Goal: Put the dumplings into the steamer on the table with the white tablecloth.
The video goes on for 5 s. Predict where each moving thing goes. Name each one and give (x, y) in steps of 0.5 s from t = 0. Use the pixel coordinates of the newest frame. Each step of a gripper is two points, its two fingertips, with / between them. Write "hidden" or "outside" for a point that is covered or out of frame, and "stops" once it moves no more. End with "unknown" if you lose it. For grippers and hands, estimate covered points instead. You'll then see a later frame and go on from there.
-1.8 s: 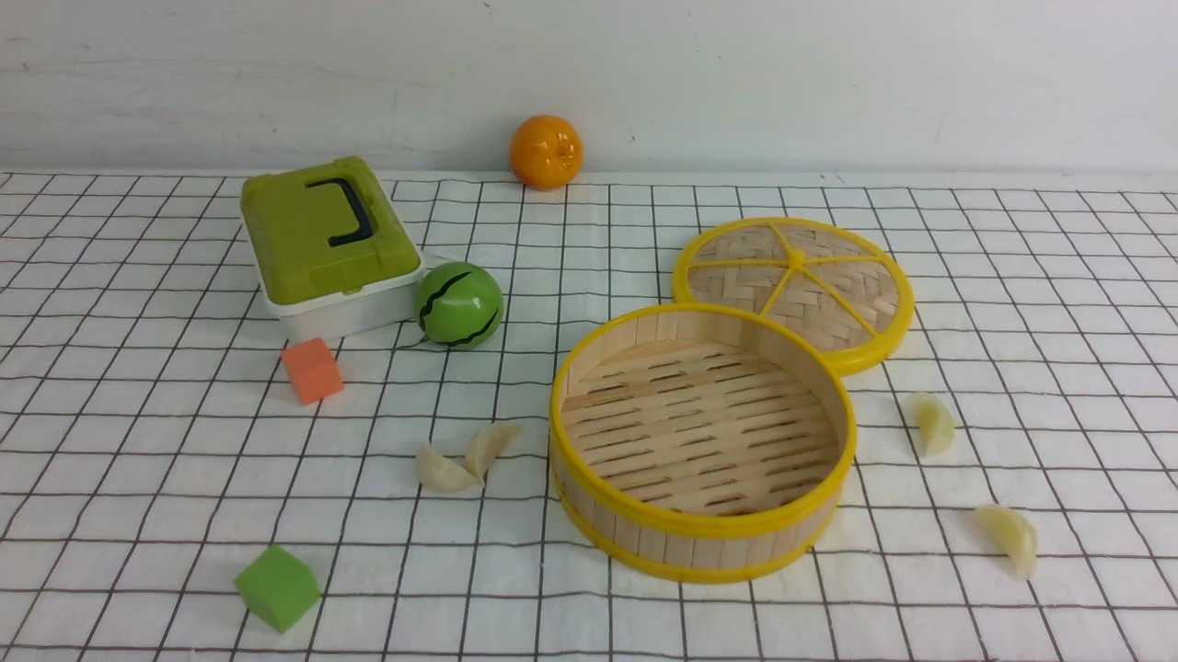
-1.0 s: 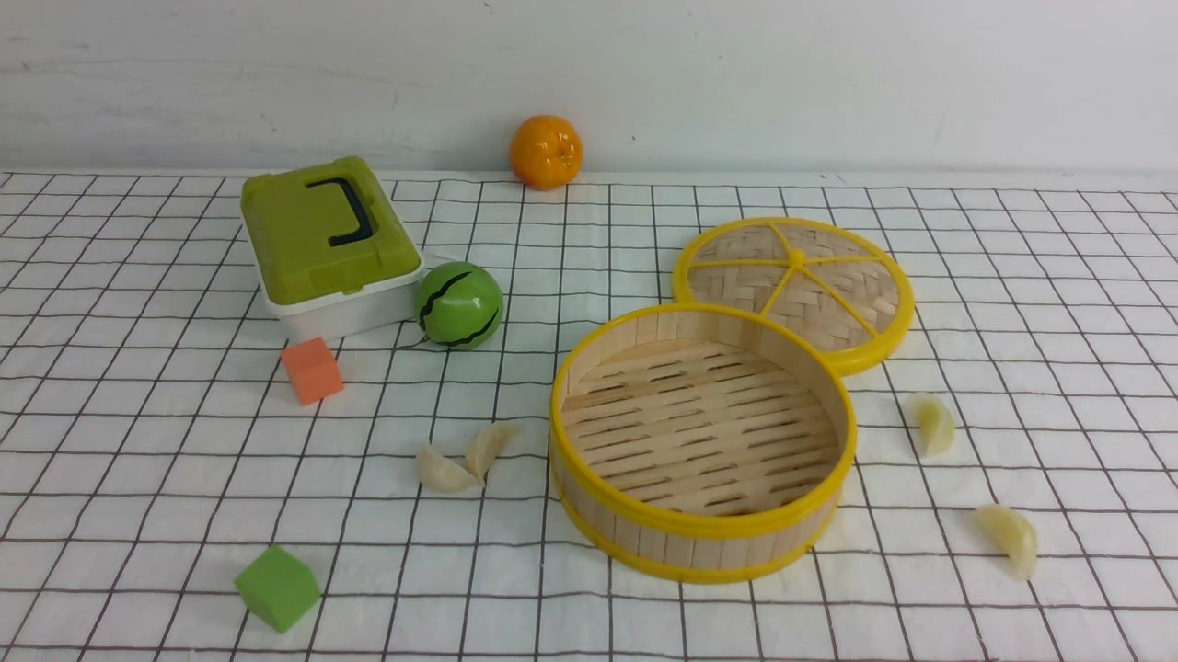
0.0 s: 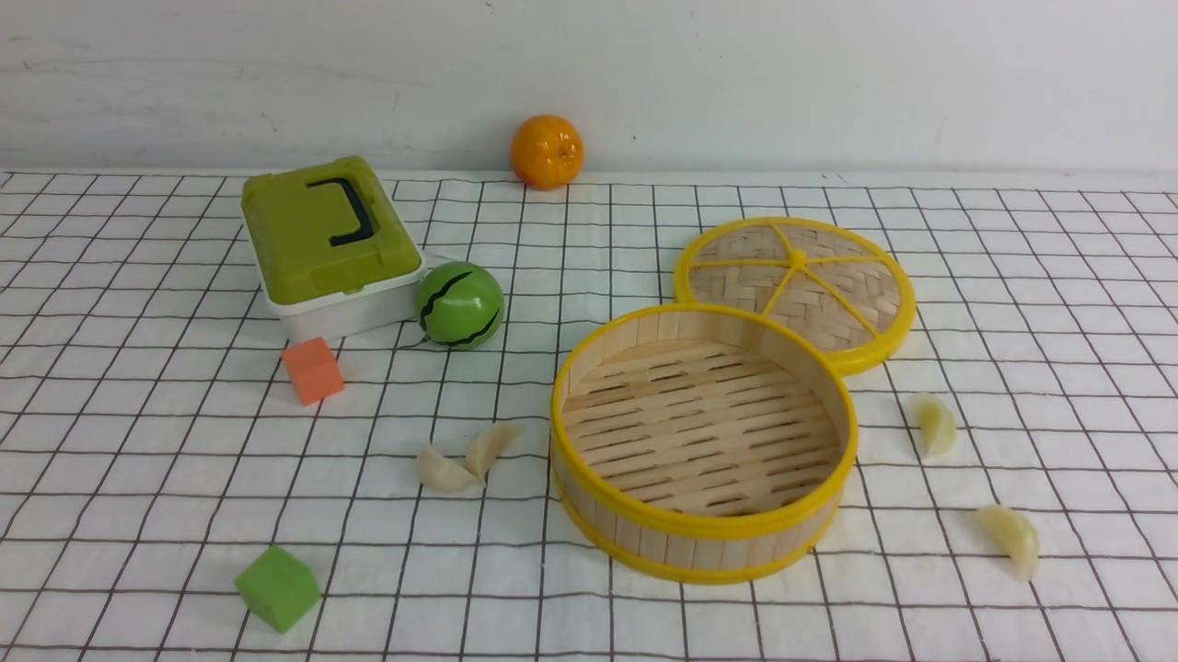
white dumpling: (490, 447) (490, 447) (490, 447) (490, 447) (490, 447) (490, 447) (490, 447) (490, 447) (538, 371) (638, 309) (754, 385)
robot's left gripper: outside outside outside (30, 652)/outside outside (106, 503)/(106, 503) (322, 416)/(367, 425) (443, 412)/(512, 428) (477, 440)/(509, 448) (659, 261)/(688, 266) (734, 379)/(761, 381)
robot's right gripper: outside outside outside outside outside (1117, 452)/(1117, 452) (1054, 645)/(1055, 644) outside outside (1054, 660)/(1056, 659) outside

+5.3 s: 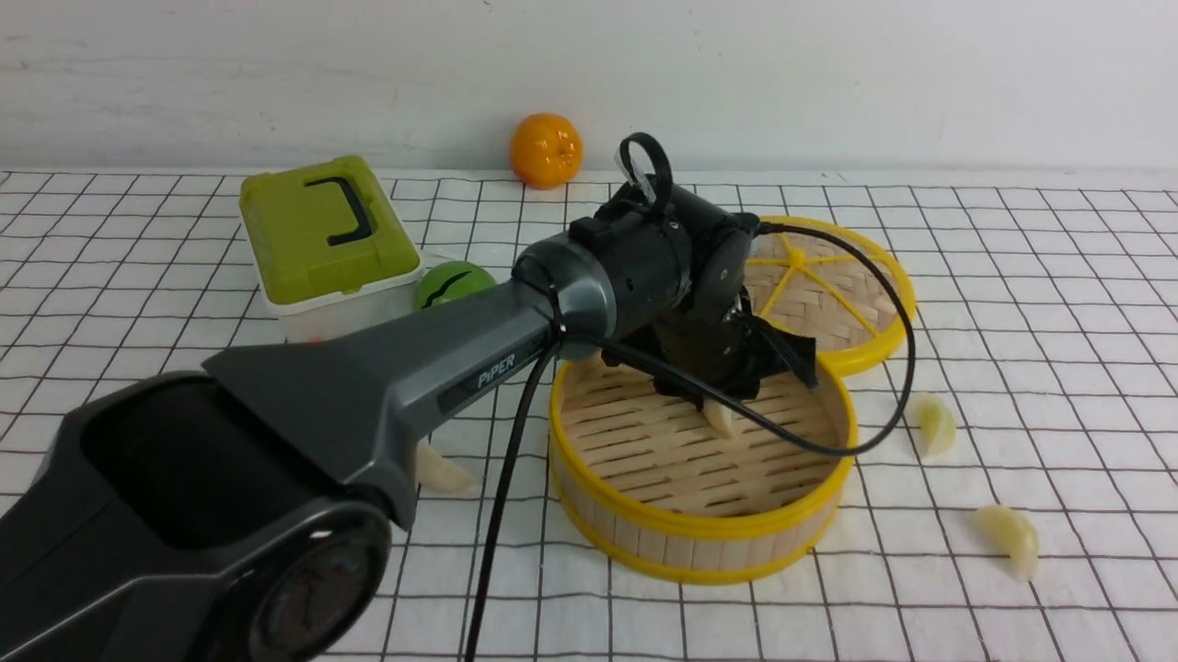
white dumpling: (444, 471) (444, 471) (444, 471) (444, 471) (479, 439) (586, 345) (657, 374) (664, 404) (670, 403) stops
robot's left gripper: (710, 388)/(743, 389) (627, 205)/(709, 216) (354, 262)/(443, 267) (379, 431)/(453, 413) (405, 491)/(459, 477) (515, 342)/(541, 341) (662, 388)/(686, 391) (653, 405)/(685, 408) (562, 176)/(627, 185) (289, 197)/(338, 207) (181, 606)/(211, 613)
robot's right gripper: outside outside outside outside outside outside outside/(1099, 660) (1086, 658)/(1098, 642) outside (1058, 376)/(1096, 369) (952, 397)/(1007, 393)

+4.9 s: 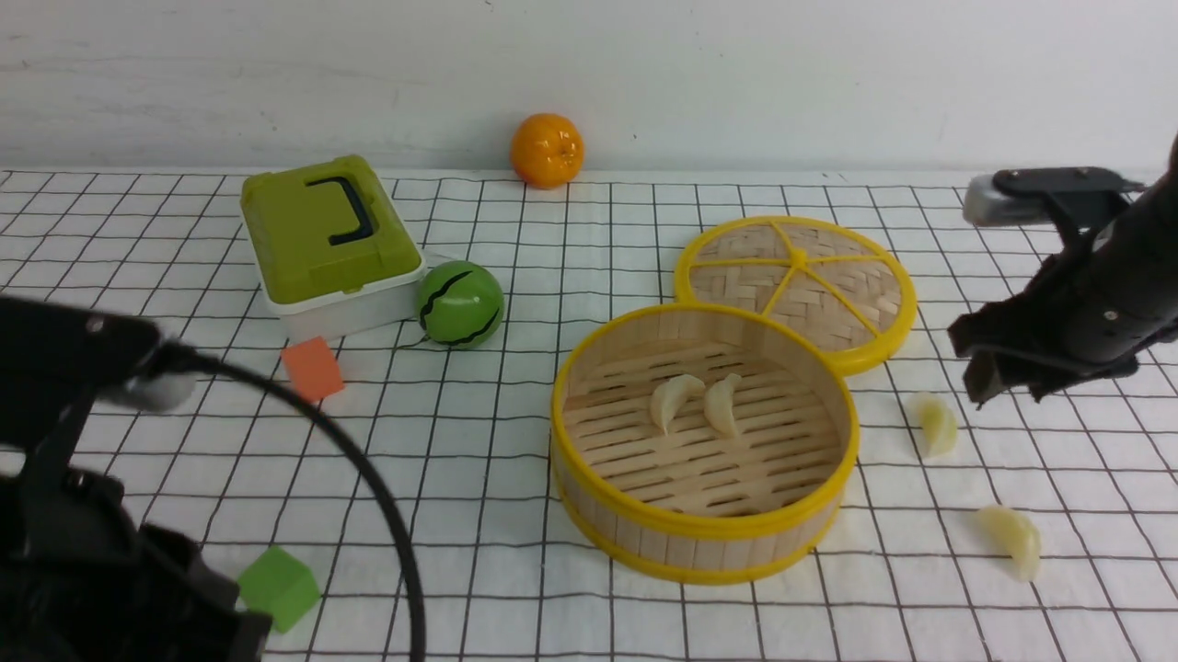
pale yellow-green dumpling: (933, 425) (937, 427) (948, 401) (772, 398) (680, 483) stops
pale yellow-green dumpling: (1007, 537) (1007, 537) (1007, 537) (1007, 537) (1007, 537) (1007, 537) (1007, 537) (1011, 541) (962, 491) (752, 449) (739, 478)
robot's left gripper: (185, 581)/(215, 588) (198, 611)/(228, 618) (203, 611)/(234, 617) (227, 577)/(259, 584) (202, 607)/(237, 617) (196, 620)/(235, 631) (202, 619)/(241, 629) (212, 607)/(252, 618) (208, 610)/(251, 622) (203, 600)/(249, 613) (198, 596)/(246, 610)
robot's right gripper: (966, 390)/(1022, 385) (910, 418)/(957, 413) (930, 402)/(957, 398) (719, 405)/(746, 394) (659, 487)/(687, 476) (819, 405)/(884, 369) (1027, 521)/(1102, 506) (989, 546)/(1045, 530) (947, 451)/(983, 442) (724, 455)/(755, 441) (709, 480)/(753, 460)

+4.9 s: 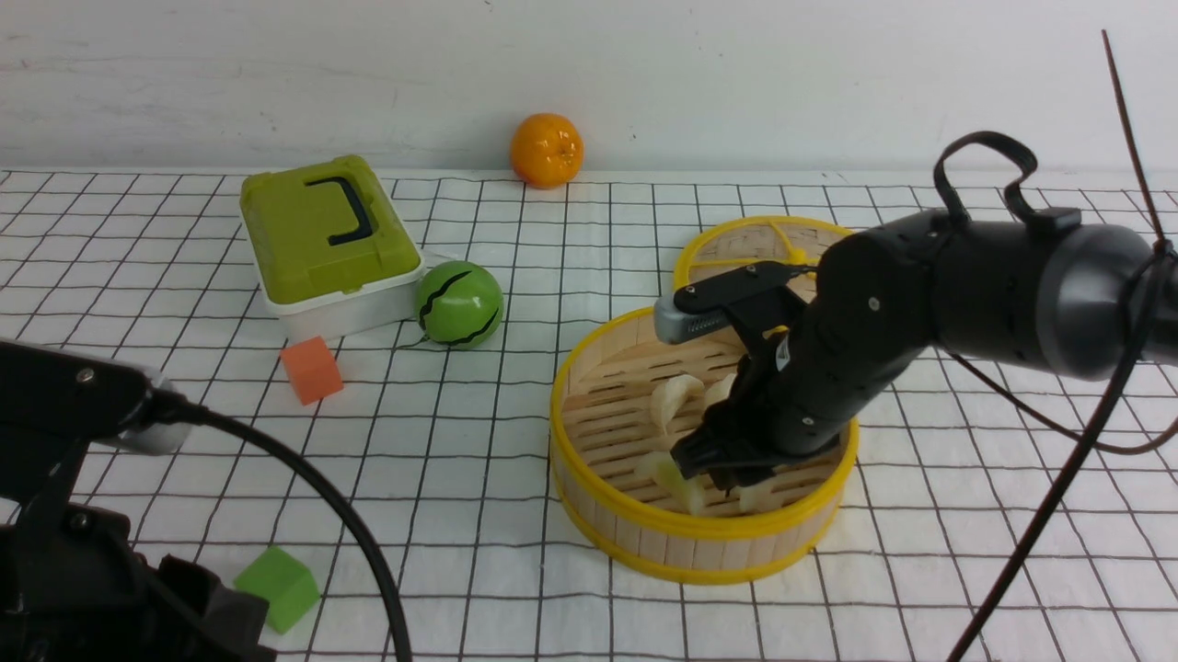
robot's left gripper: (199, 596)/(246, 610) (198, 595)/(247, 610) (198, 595)/(247, 610) (198, 595)/(247, 610) (198, 595)/(247, 610) (198, 595)/(247, 610) (198, 595)/(247, 610) (198, 595)/(247, 610) (198, 595)/(247, 610) (198, 595)/(247, 610) (146, 562)/(196, 580)
robot's right gripper: (713, 477)/(749, 461) (753, 408)/(795, 390) (996, 313)/(1001, 310) (1043, 412)/(1050, 408) (1133, 354)/(1133, 354) outside outside outside stops

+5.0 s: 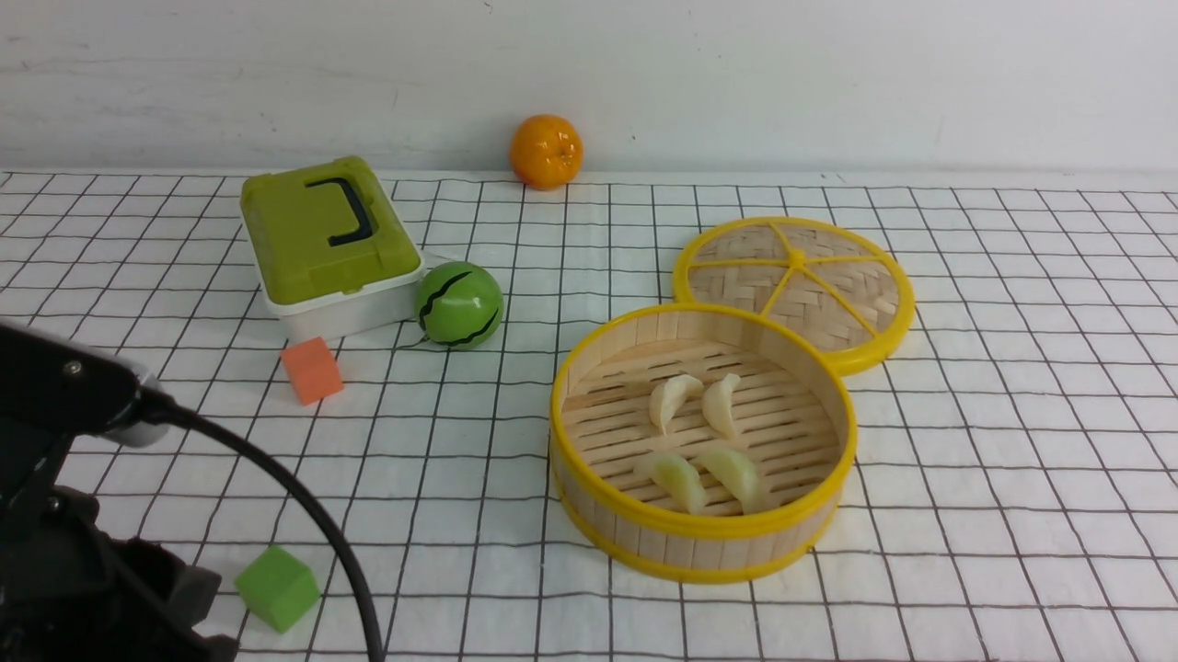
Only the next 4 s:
robot's left gripper: (146, 562)/(196, 580) (135, 583)/(183, 597) (1, 485)/(1, 485) outside outside stops

